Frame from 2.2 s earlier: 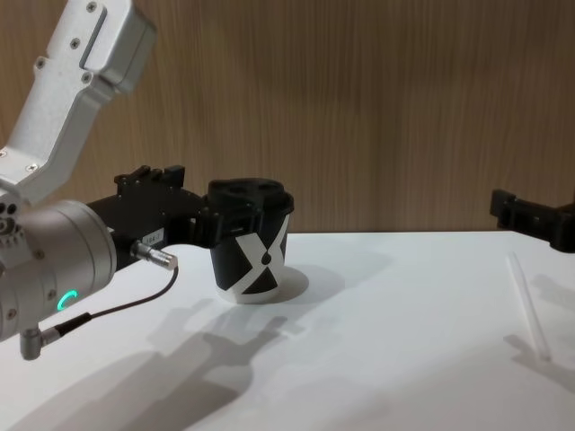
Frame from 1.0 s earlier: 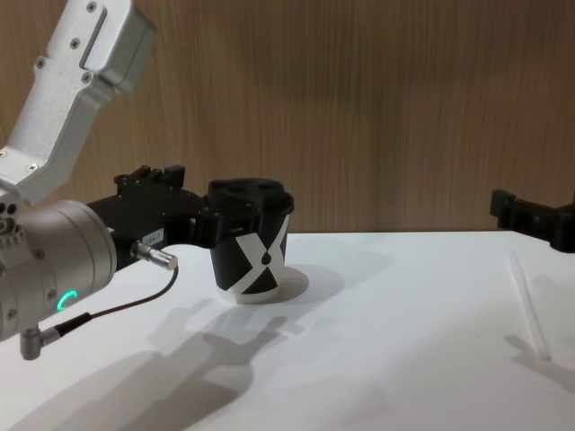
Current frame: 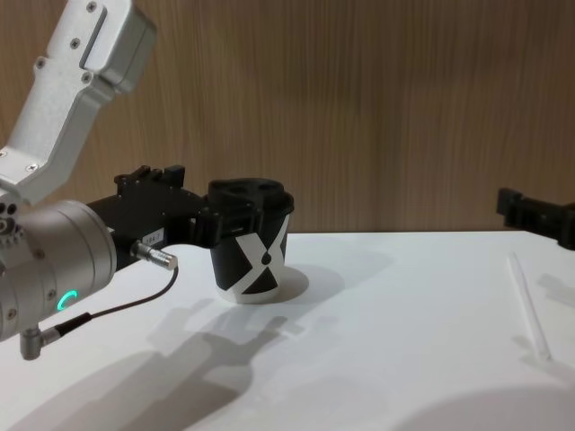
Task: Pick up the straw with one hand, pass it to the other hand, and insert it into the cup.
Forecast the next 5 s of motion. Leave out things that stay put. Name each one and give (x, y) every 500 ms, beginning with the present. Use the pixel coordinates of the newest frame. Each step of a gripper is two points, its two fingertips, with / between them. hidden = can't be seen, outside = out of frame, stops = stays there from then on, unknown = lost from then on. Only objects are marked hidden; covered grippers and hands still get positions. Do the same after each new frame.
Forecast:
right gripper: (509, 212)/(500, 201) (536, 240)/(527, 230) (563, 269)/(554, 259) (554, 291)/(545, 281) (547, 302)/(540, 293) (537, 307)/(530, 298) (527, 312)/(519, 302) (521, 323)/(513, 313) (523, 328)/(516, 319) (532, 330)/(525, 322) (543, 332)/(536, 325)

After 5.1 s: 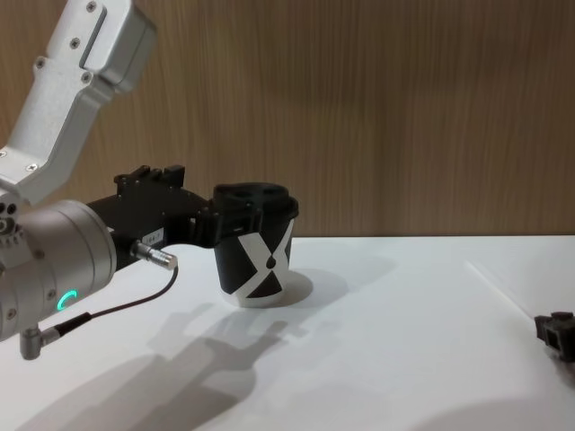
white straw: (516, 304) (521, 301) (541, 277) (536, 184) (534, 73) (541, 4) (502, 6) (462, 9) (426, 9) (396, 8) (394, 9)
left gripper: (257, 216)/(178, 175) (257, 216)/(178, 175) (257, 216)/(178, 175) (257, 216)/(178, 175) (257, 216)/(178, 175) (257, 216)/(178, 175) (257, 216)/(178, 175) (257, 216)/(178, 175) (261, 211)/(181, 170) (267, 191)/(186, 154) (279, 123)/(201, 99)
right gripper: (545, 332)/(538, 325) (561, 331)/(556, 324) (573, 308)/(573, 302) (573, 219)/(573, 214) (573, 107)/(567, 105) (555, 12)/(547, 16) (503, 7)/(496, 9) (451, 1)/(446, 1) (424, 7)/(420, 9) (408, 14)/(405, 18) (407, 16)/(403, 20)

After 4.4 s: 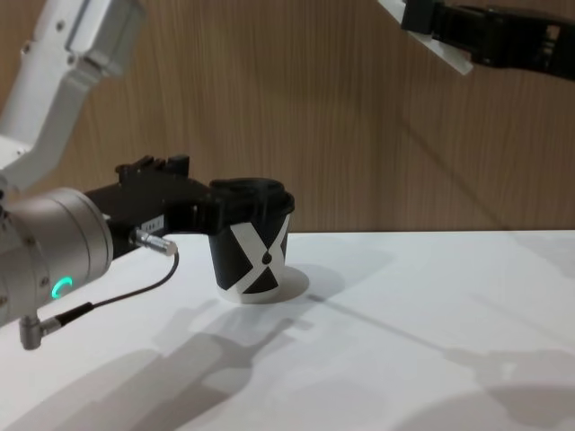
white straw: (397, 8) (394, 9) (391, 10) (388, 11) (388, 11) (388, 11) (388, 11) (388, 11) (388, 11) (385, 10) (374, 22)
left gripper: (264, 205)/(183, 165) (276, 136)/(198, 110) (289, 68)/(212, 55) (301, 0)/(226, 0) (314, 0)/(242, 0) (330, 0)/(260, 0) (346, 0)/(278, 0) (357, 0)/(290, 0) (360, 0)/(301, 0) (339, 0)/(314, 0) (329, 1)/(318, 0)
right gripper: (409, 13)/(405, 18) (407, 15)/(403, 19) (405, 17)/(402, 21) (403, 19)/(400, 22) (403, 19)/(400, 22) (403, 19)/(400, 22) (403, 19)/(400, 22) (403, 19)/(400, 22) (403, 19)/(400, 23) (403, 20)/(400, 23) (397, 19)/(404, 21)

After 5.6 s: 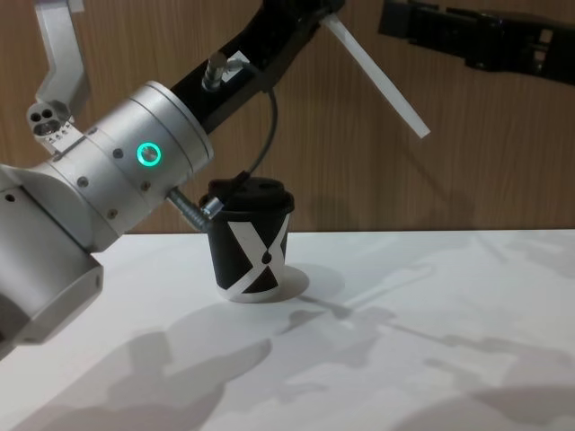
white straw: (353, 48) (322, 58) (282, 62) (254, 56) (263, 59) (264, 66) (261, 75) (258, 78) (257, 78) (256, 83) (253, 92)
left gripper: (325, 4)/(314, 1) (300, 9)/(289, 7) (267, 10)/(256, 9) (243, 4)/(232, 4) (255, 11)/(244, 11) (260, 21)/(248, 21) (258, 33)/(247, 33) (257, 38)/(246, 39) (257, 40)/(246, 40) (256, 46)/(245, 46) (255, 57)/(243, 57)
right gripper: (384, 18)/(412, 15) (375, 19)/(420, 15) (369, 19)/(425, 15) stops

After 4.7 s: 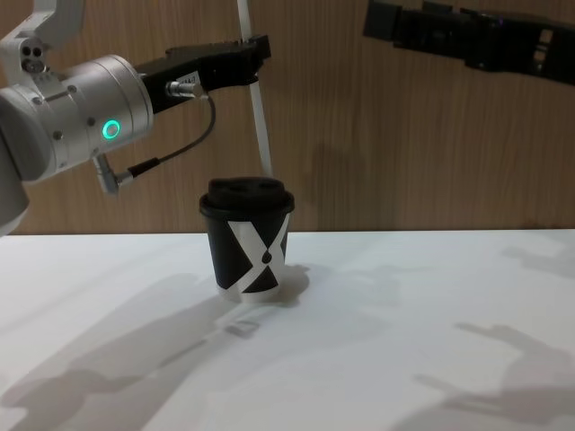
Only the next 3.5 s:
white straw: (254, 86) (253, 95) (253, 106) (257, 117) (260, 139) (262, 149) (265, 156) (267, 163)
left gripper: (255, 50)/(243, 50) (255, 62)/(243, 62) (256, 73)/(244, 73) (260, 83)/(248, 83) (284, 95)/(258, 93) (289, 103)/(248, 100) (288, 111)/(234, 108) (287, 119)/(220, 115)
right gripper: (369, 19)/(425, 15) (369, 19)/(425, 15) (369, 19)/(425, 15) (369, 19)/(425, 15) (369, 19)/(425, 15) (367, 22)/(424, 18) (365, 25)/(422, 21) (363, 29)/(421, 24)

